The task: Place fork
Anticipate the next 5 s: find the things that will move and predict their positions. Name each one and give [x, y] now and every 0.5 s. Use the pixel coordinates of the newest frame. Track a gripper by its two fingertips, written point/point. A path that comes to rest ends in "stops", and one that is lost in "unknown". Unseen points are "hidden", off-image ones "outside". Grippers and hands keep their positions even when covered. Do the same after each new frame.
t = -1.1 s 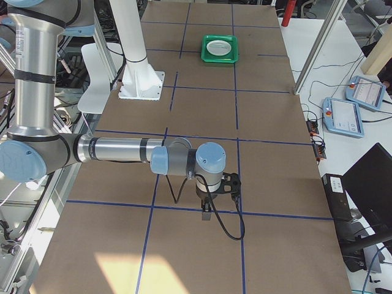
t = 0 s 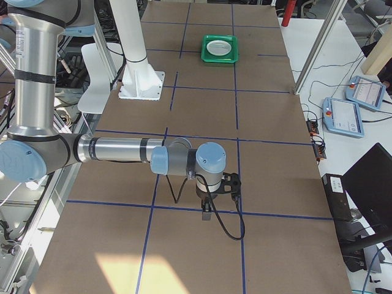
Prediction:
pale green plastic fork: [221, 47] [221, 47] [221, 47] [221, 47] [221, 47] [221, 47] [221, 47] [221, 46] [223, 42] [226, 39] [226, 38]
right gripper: outside outside [223, 32]/[223, 30] [220, 39]/[220, 37] [217, 45]/[217, 43] [215, 48]/[215, 45] [214, 48]/[214, 46] [215, 47]/[215, 45] [217, 43]/[217, 42] [220, 40]/[220, 39] [220, 39]/[220, 37]

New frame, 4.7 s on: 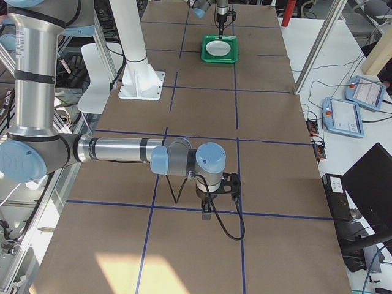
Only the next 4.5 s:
right gripper: [221, 39]/[221, 37] [219, 39]/[219, 37] [217, 40]/[217, 37] [219, 31]/[219, 28] [221, 24]/[221, 21] outside outside outside outside outside

